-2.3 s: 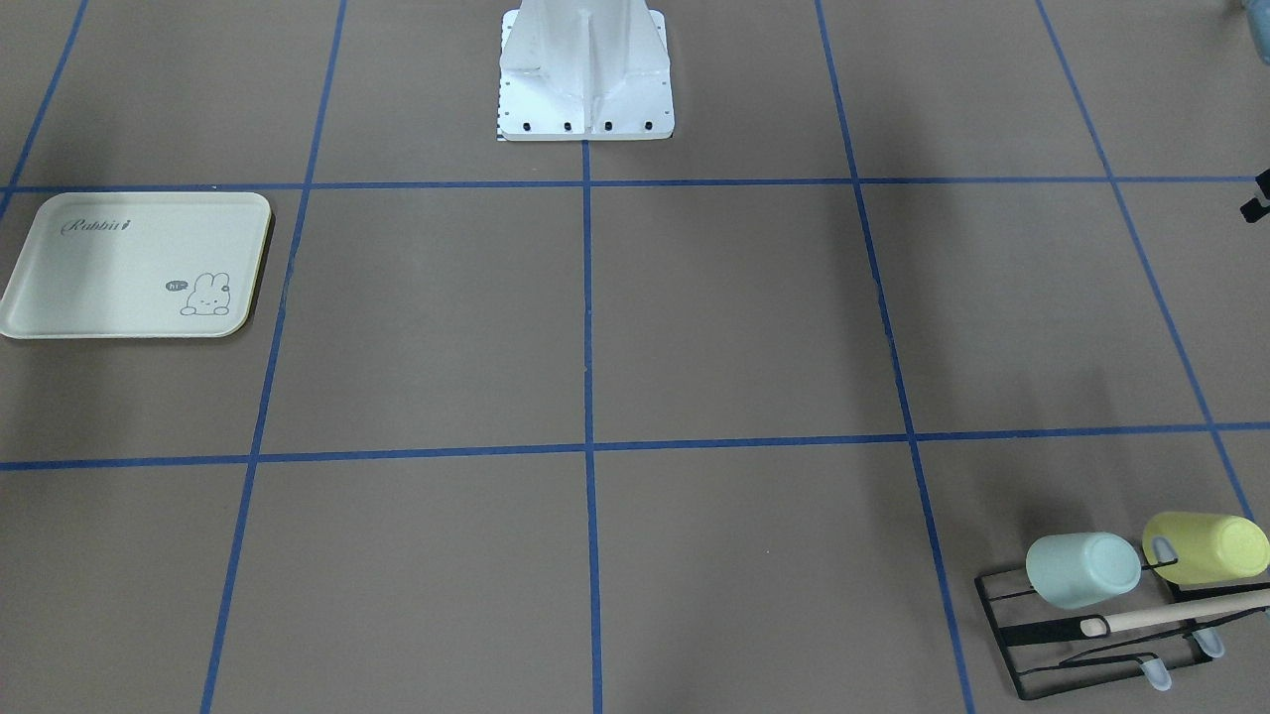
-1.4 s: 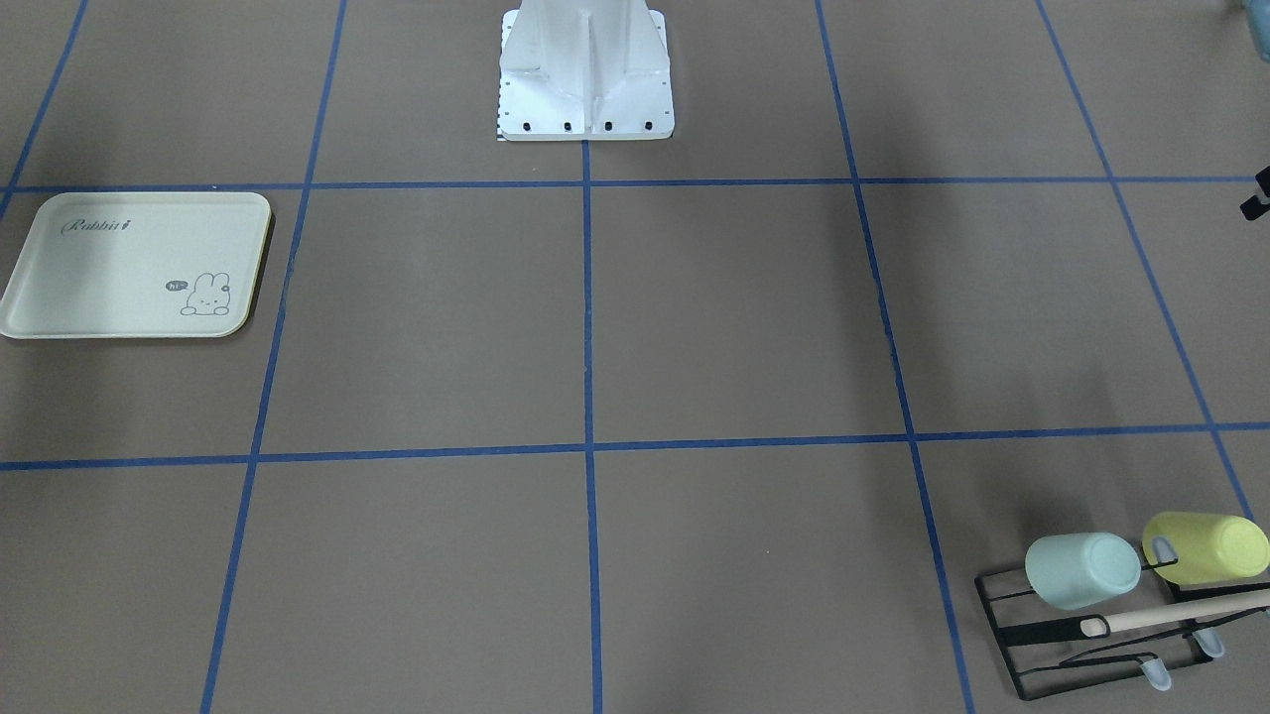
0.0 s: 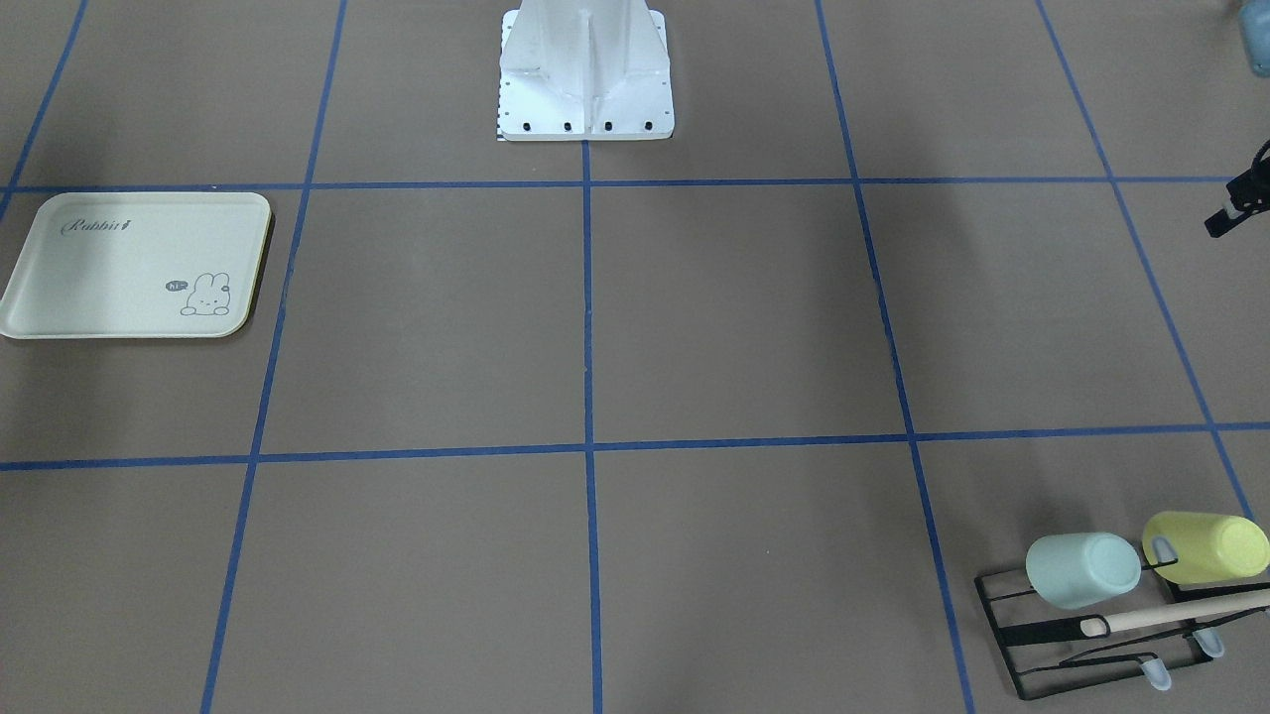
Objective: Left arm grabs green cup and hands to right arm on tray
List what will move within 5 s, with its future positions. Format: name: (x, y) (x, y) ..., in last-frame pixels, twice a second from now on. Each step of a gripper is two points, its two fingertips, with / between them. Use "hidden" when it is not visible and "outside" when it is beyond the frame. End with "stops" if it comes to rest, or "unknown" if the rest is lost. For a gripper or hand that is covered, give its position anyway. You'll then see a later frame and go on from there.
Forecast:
pale green cup: (1083, 569) (1083, 569) (1083, 569) (1083, 569) (1083, 569) (1083, 569) (1083, 569) (1083, 569) (1097, 574) (1112, 532) (1127, 474)
robot's left gripper: outside/(1210, 234) (1220, 318)/(1145, 315) (1145, 416)/(1064, 420) (1135, 500)/(1050, 507) (1137, 530)/(1053, 539) (1132, 549)/(1049, 558) (1130, 554)/(1048, 563) (1130, 559)/(1051, 568) (1128, 567)/(1067, 573) (1169, 537)/(1104, 543) (1181, 459)/(1111, 469)

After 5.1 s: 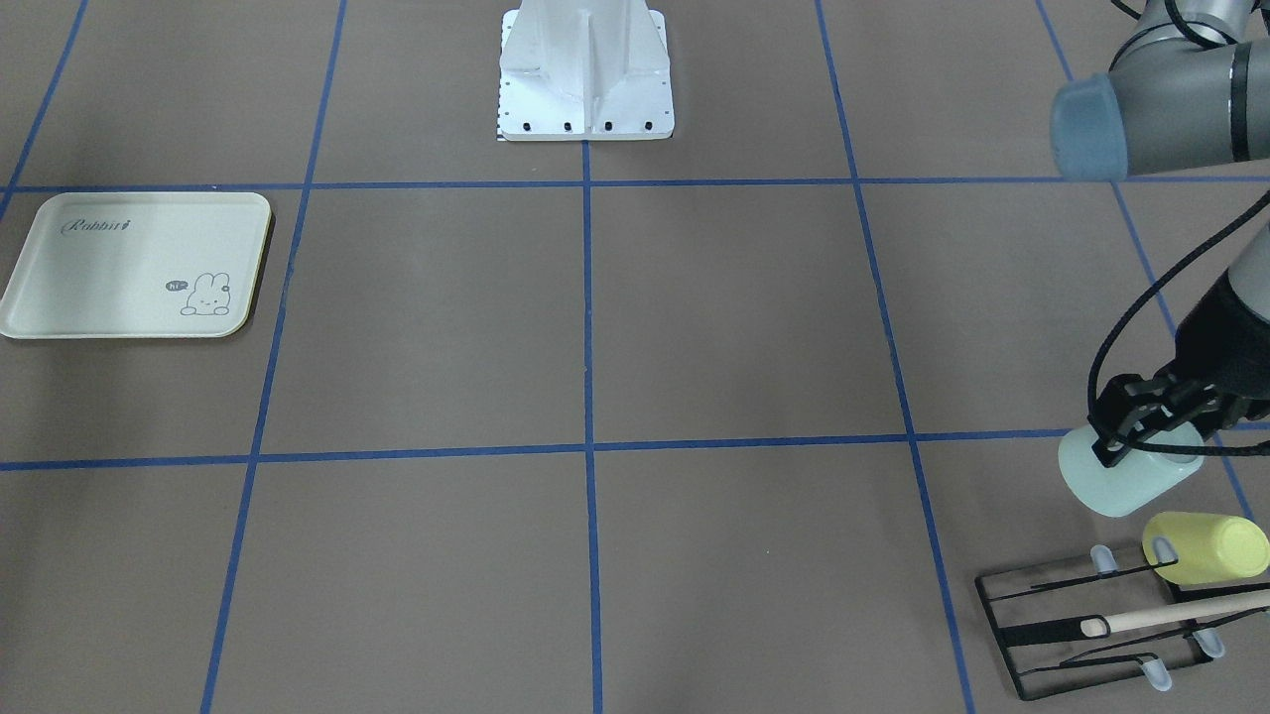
pale green cup: (1129, 464) (916, 337) (743, 229) (644, 158) (588, 92) (557, 56) (529, 25) (504, 5) (485, 2) (468, 0) (454, 0)
robot's left gripper: (1173, 445)/(1103, 457) (969, 329)/(912, 339) (751, 204)/(703, 210) (674, 150)/(634, 151) (618, 85)/(593, 88) (567, 6)/(552, 9) outside outside outside stops
robot's right gripper: outside outside (144, 317)/(75, 341) (294, 236)/(253, 274) (388, 140)/(361, 196) (447, 63)/(445, 132) (455, 34)/(461, 106) (458, 2)/(470, 75) outside/(476, 47) outside/(475, 18) (462, 2)/(463, 7)

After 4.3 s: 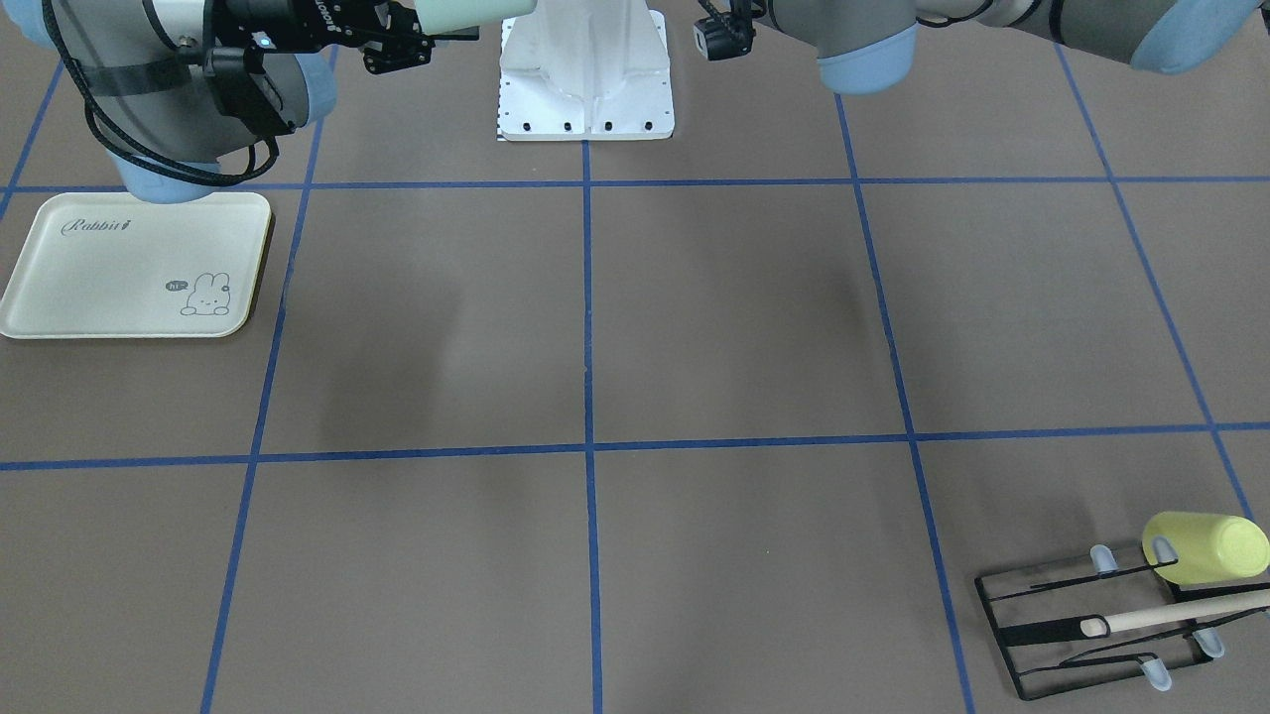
pale green cup: (474, 0) (461, 0) (447, 0) (369, 44) (262, 145) (206, 232) (179, 237) (152, 242) (131, 246) (124, 245) (118, 244)
robot's left gripper: outside outside outside outside (567, 66)/(537, 64) (593, 125)/(561, 128) (602, 153)/(567, 160) (604, 164)/(570, 173) stops
robot's right gripper: outside/(478, 31) outside/(470, 8) (457, 3)/(458, 7) (372, 58)/(373, 61) (253, 169)/(253, 171) (178, 252)/(177, 253) (117, 267)/(115, 268) (114, 254)/(111, 254) (108, 250)/(106, 251) (98, 246)/(95, 246) (102, 235)/(70, 239)

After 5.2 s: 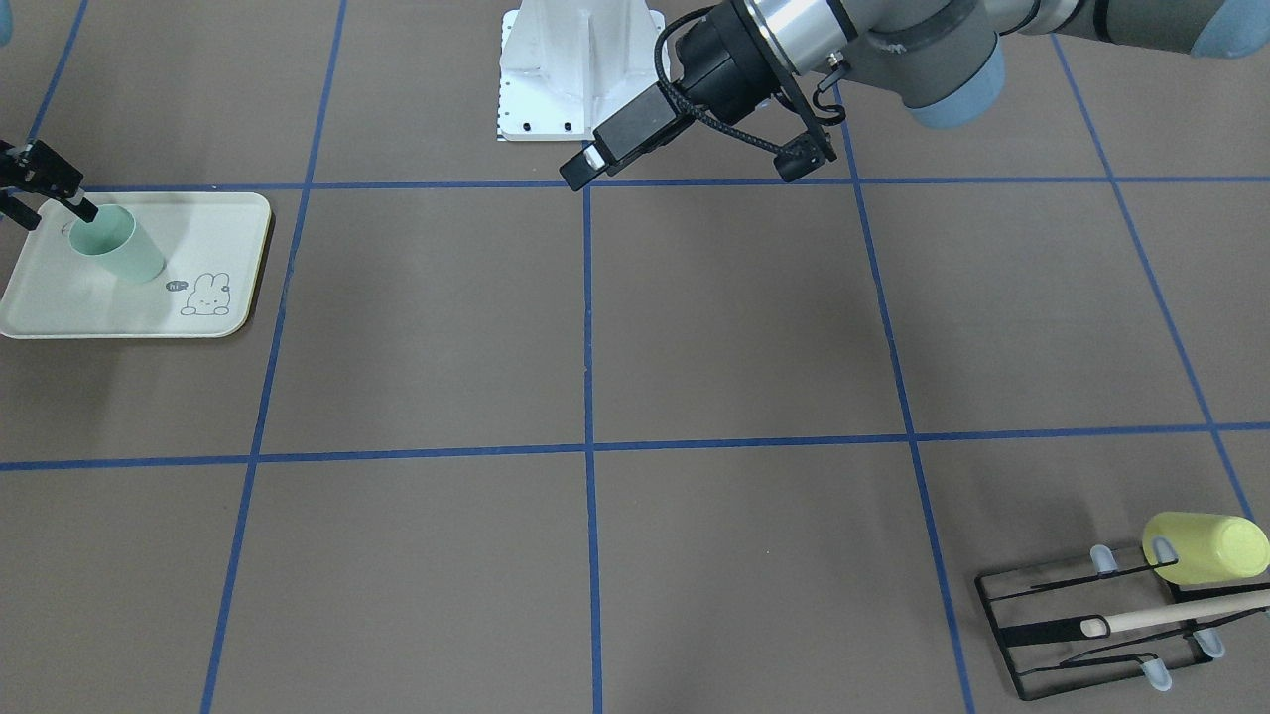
robot's left gripper: (603, 169)/(568, 180) (649, 216)/(606, 228) (871, 279)/(818, 289) (1144, 312)/(1065, 313) outside/(1222, 258) outside/(1237, 221) outside/(1253, 201) outside/(1262, 198) outside/(1261, 197) outside outside
robot's right gripper: (92, 221)/(42, 228) (39, 209)/outside outside outside outside outside outside outside stops

